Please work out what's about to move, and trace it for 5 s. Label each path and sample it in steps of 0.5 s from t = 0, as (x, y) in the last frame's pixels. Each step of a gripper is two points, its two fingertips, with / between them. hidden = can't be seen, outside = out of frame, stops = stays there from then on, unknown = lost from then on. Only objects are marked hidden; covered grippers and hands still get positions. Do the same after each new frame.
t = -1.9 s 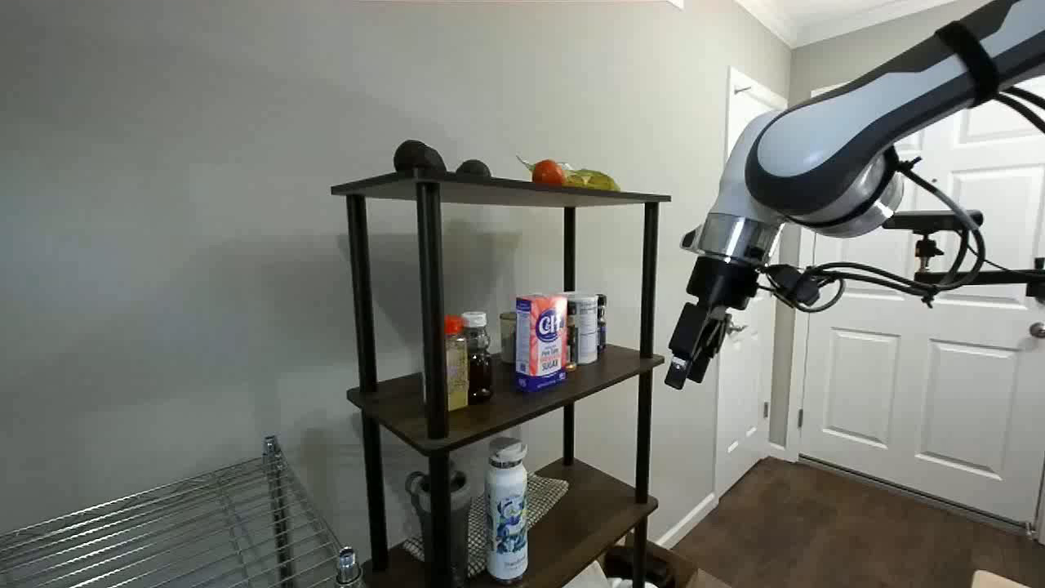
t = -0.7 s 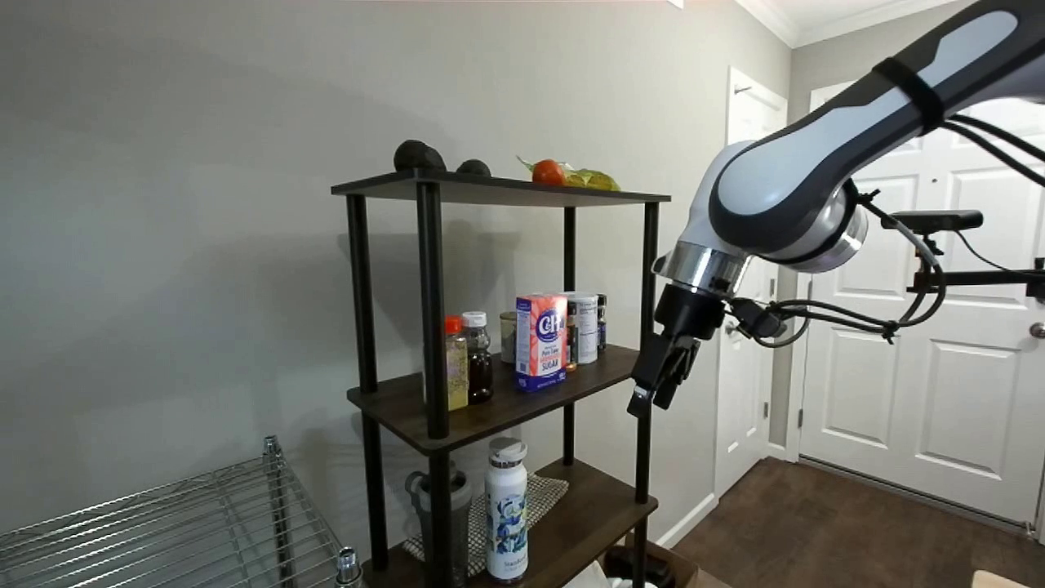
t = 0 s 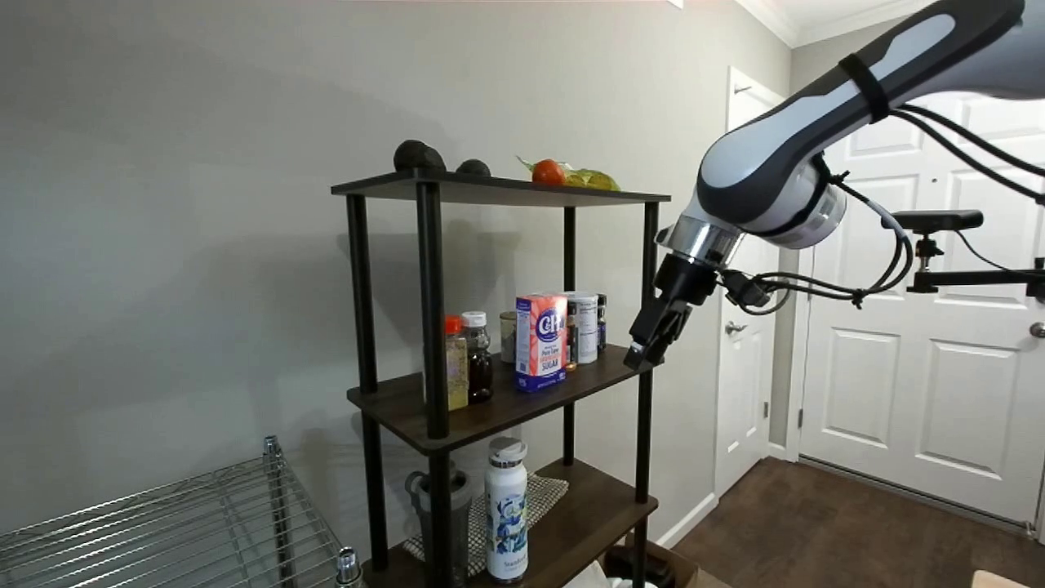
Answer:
gripper: (651, 365)/(631, 369) (670, 356)/(655, 361) (670, 362)/(658, 366) (659, 361)/(648, 361) (651, 354)/(642, 356) (651, 353)/(642, 355) (651, 353)/(641, 355) (635, 348)/(624, 344) (618, 336)/(610, 328) (609, 329)/(607, 320) (600, 323)/(599, 313)

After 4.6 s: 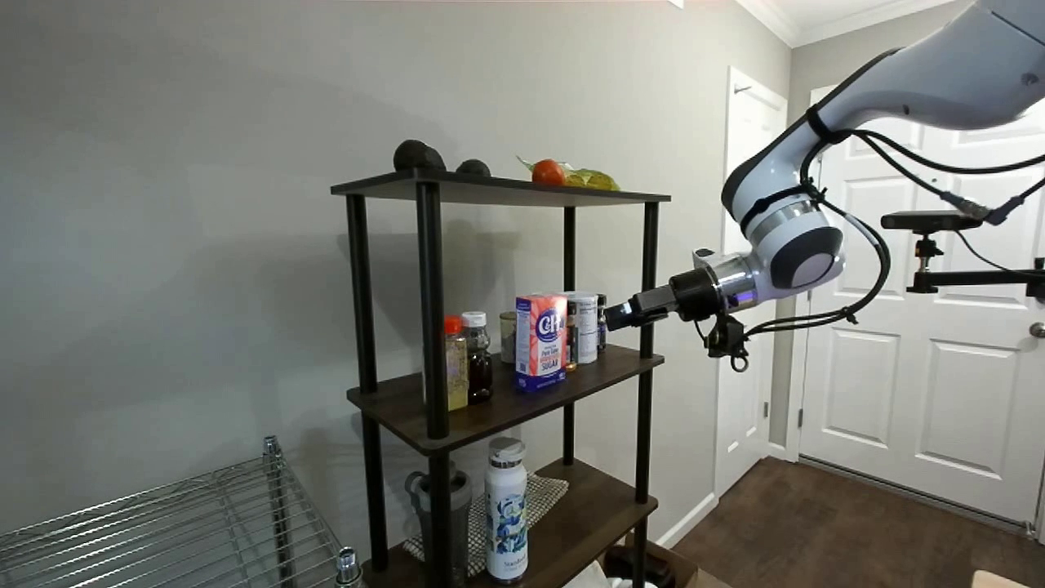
gripper: (607, 328)/(606, 318) (598, 322)/(598, 312) (591, 317)/(592, 309) (583, 310)/(586, 308) (583, 306)/(586, 307) (582, 310)/(585, 312) (578, 318)/(579, 320) (573, 316)/(573, 319) (571, 317)/(571, 320) (567, 316)/(567, 319) (563, 314)/(562, 318)

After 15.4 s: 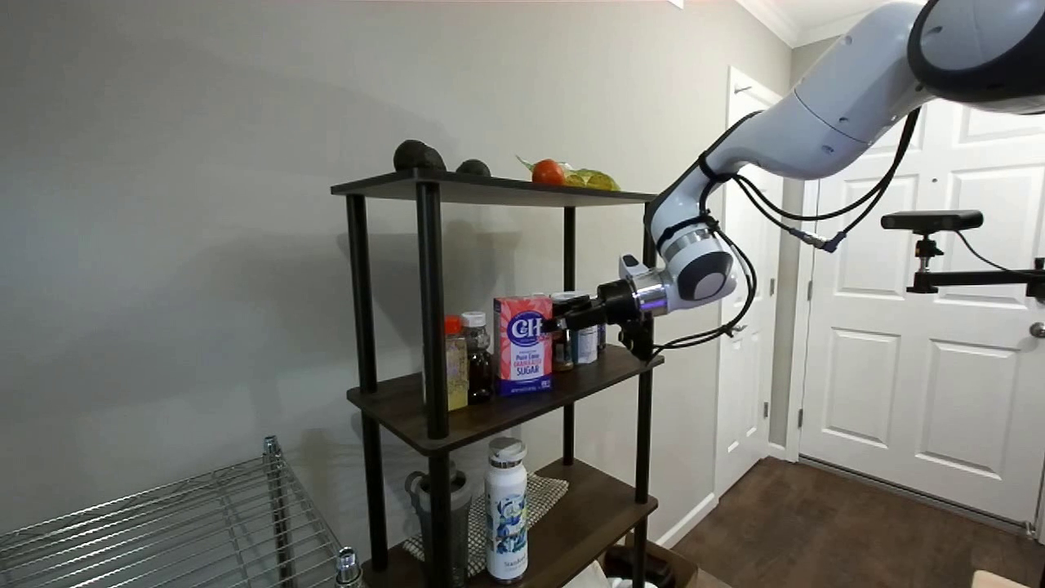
pink and blue sugar box: (522, 346) (522, 346) (523, 346) (524, 346) (524, 346) (525, 346) (530, 347) (541, 347) (554, 349) (575, 350) (598, 351)
gripper: (540, 319)/(543, 328) (530, 321)/(534, 330) (526, 321)/(530, 330) (521, 323)/(524, 330) (519, 325)/(521, 329) (520, 325)/(521, 329) (526, 324)/(528, 328) (535, 324)/(537, 327) (547, 327)/(549, 331) (568, 328)/(572, 332) (590, 328)/(595, 331)

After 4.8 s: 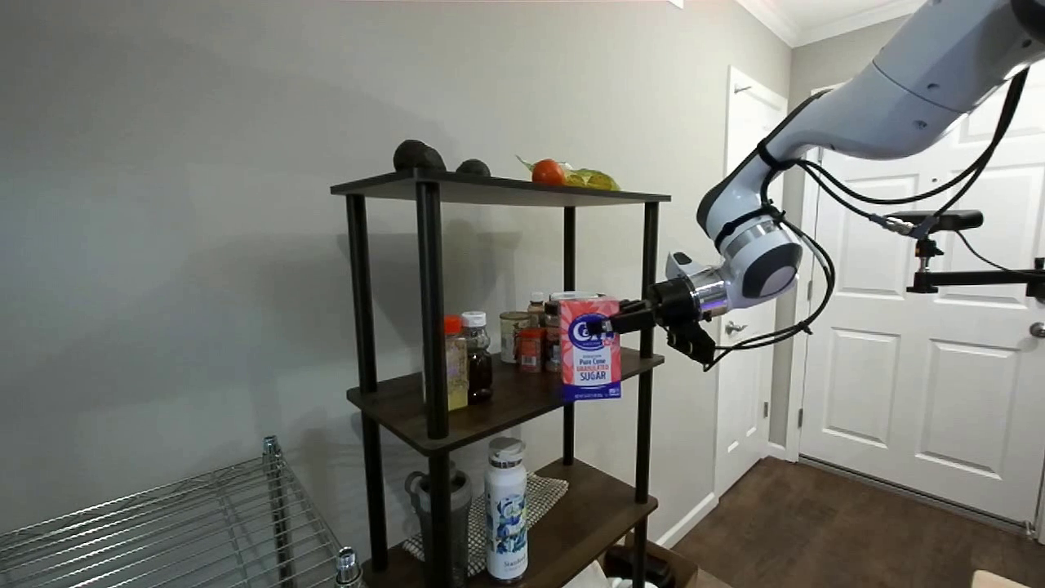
pink and blue sugar box: (589, 350) (610, 354) (625, 353) (633, 350) (635, 348) (636, 347) (635, 349) (635, 339) (654, 282) (660, 237) (650, 183)
gripper: (582, 328)/(587, 331) (602, 333)/(607, 337) (618, 331)/(626, 334) (625, 325)/(635, 329) (628, 321)/(637, 325) (628, 321)/(637, 325) (627, 325)/(637, 329) (626, 315)/(638, 319) (646, 253)/(666, 258) (653, 214)/(676, 220) (646, 155)/(669, 162)

